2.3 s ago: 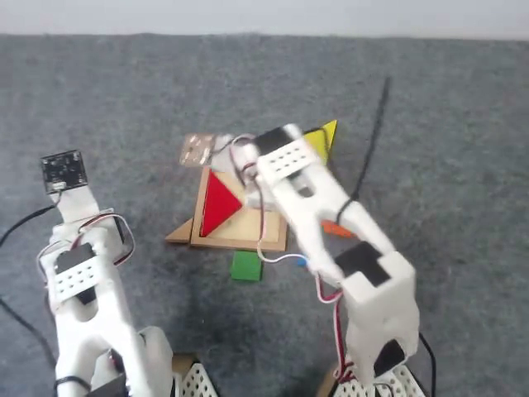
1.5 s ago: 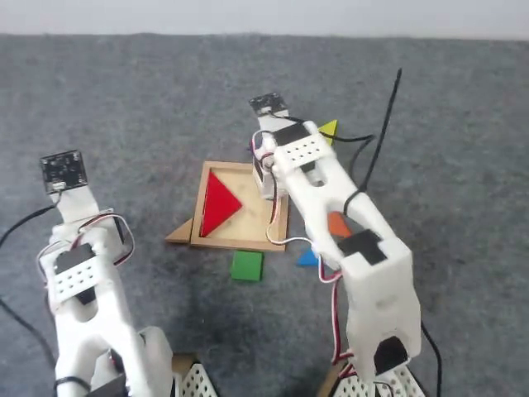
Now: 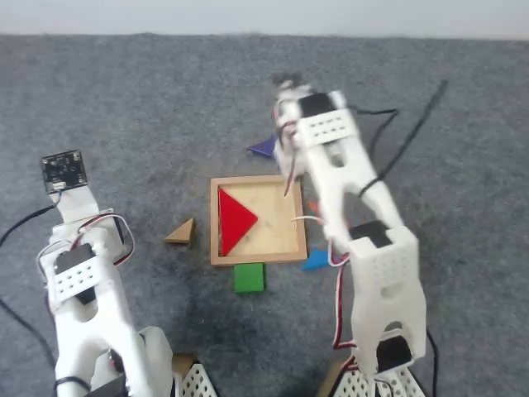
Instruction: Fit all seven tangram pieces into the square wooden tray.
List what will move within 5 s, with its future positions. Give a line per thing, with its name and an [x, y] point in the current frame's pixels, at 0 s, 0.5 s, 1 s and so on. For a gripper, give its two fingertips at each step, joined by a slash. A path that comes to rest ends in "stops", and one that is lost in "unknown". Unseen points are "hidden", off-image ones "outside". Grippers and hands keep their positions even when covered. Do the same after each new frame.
large yellow triangle: hidden hidden [321, 143] hidden hidden hidden hidden hidden hidden [333, 154] [331, 148]
right gripper: [296, 162]/[305, 159] [299, 152]/[314, 150] [303, 143]/[322, 141] [307, 151]/[324, 141] [311, 165]/[325, 144] [316, 178]/[325, 146] [314, 182]/[325, 149] [312, 186]/[325, 152] [310, 189]/[326, 155] [312, 185]/[331, 151] [309, 164]/[326, 138]

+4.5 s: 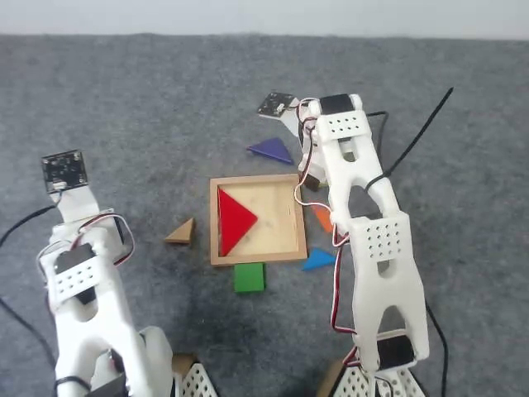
large yellow triangle: [333, 154] [331, 148] [311, 154] hidden [263, 190] [260, 188] [259, 188] [259, 188] [259, 190] stops
right gripper: [312, 185]/[331, 151] [309, 164]/[326, 138] [287, 180]/[298, 150] [269, 216]/[271, 182] [265, 218]/[265, 183] [262, 207]/[263, 178] [264, 198]/[266, 175] [269, 188]/[273, 173] [267, 183]/[275, 175] [270, 181]/[278, 174] [281, 183]/[289, 176]

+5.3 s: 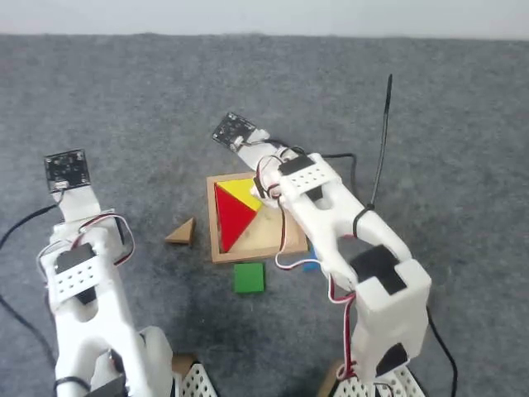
left gripper: [110, 233]/[101, 236] [115, 232]/[106, 235] [131, 236]/[120, 236] [147, 240]/[135, 237] [181, 257]/[158, 237] [188, 248]/[165, 229] [188, 248]/[167, 227] [186, 245]/[168, 223] [186, 245]/[170, 225] [183, 240]/[170, 224] [183, 235]/[170, 221]
right gripper: [268, 199]/[275, 192] [255, 202]/[263, 194] [278, 219]/[285, 211] [301, 236]/[308, 228] [314, 246]/[322, 238] stops

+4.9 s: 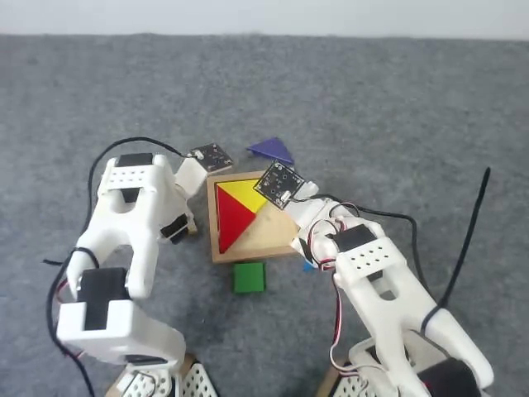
small brown triangle: [185, 226] [181, 230] [183, 230] [180, 226] [185, 223] [221, 221] [232, 227] [244, 234] [258, 239] [253, 236] [250, 235]
left gripper: [180, 237]/[170, 222] [194, 233]/[174, 220] [199, 235]/[180, 223] [194, 231]/[176, 219] [201, 229]/[183, 218] [235, 220]/[214, 220] [241, 222]/[223, 228] [247, 225]/[232, 237] [258, 228]/[247, 245] [251, 225]/[244, 243] [249, 225]/[244, 243]
right gripper: [314, 246]/[322, 238] [310, 247]/[317, 240] [310, 247]/[317, 240] [310, 247]/[317, 240] [318, 244]/[326, 237] [341, 232]/[350, 227] [341, 230]/[350, 225] [341, 229]/[350, 224] [325, 232]/[334, 225] [315, 233]/[323, 227] [313, 233]/[321, 227]

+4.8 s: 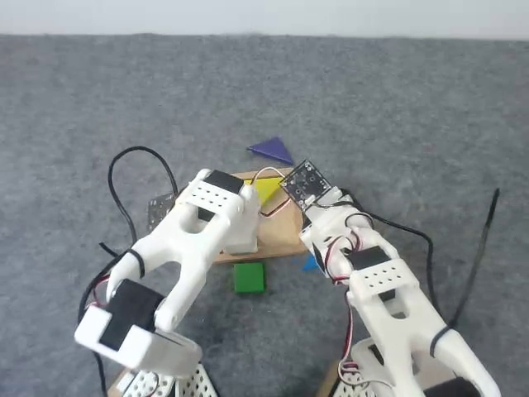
small brown triangle: [249, 236] [252, 233] [251, 232] [253, 231] [254, 231] [254, 231] [254, 231] [249, 236] [244, 241] [239, 247] [237, 250]
left gripper: [248, 226]/[243, 244] [250, 223]/[246, 242] [249, 218]/[244, 243] [242, 207]/[229, 233] [207, 194]/[185, 214] [143, 183]/[116, 193] [118, 189]/[99, 205] [117, 190]/[99, 206] stops
right gripper: [313, 233]/[322, 227] [312, 233]/[320, 227] [312, 233]/[321, 227] [298, 236]/[306, 229] [285, 239]/[293, 231] [273, 238]/[281, 231] [262, 229]/[269, 222] [258, 234]/[265, 226] [253, 238]/[260, 231] [248, 245]/[254, 237] [265, 243]/[272, 235]

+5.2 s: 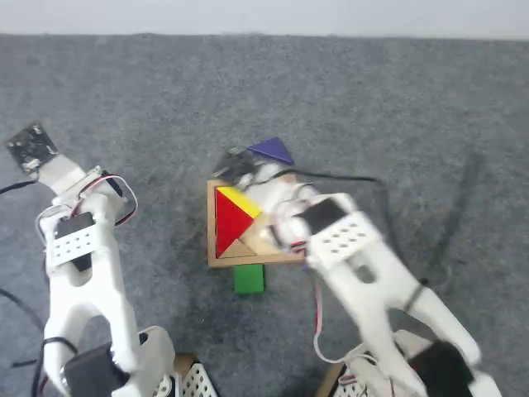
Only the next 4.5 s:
green square: [249, 278] [249, 278] [249, 278] [249, 278] hidden hidden hidden hidden hidden [261, 283]
left gripper: [114, 191]/[98, 207] [114, 191]/[98, 207] [129, 197]/[107, 208] [129, 197]/[107, 208] [101, 206]/[82, 220] [87, 209]/[71, 226] stops
right gripper: [279, 238]/[286, 230] [321, 237]/[331, 228] [329, 232]/[339, 223] [301, 261]/[311, 246] [271, 287]/[276, 263] [255, 299]/[258, 268] [253, 304]/[253, 269] [252, 304]/[250, 272] [260, 302]/[258, 271] [262, 296]/[261, 266]

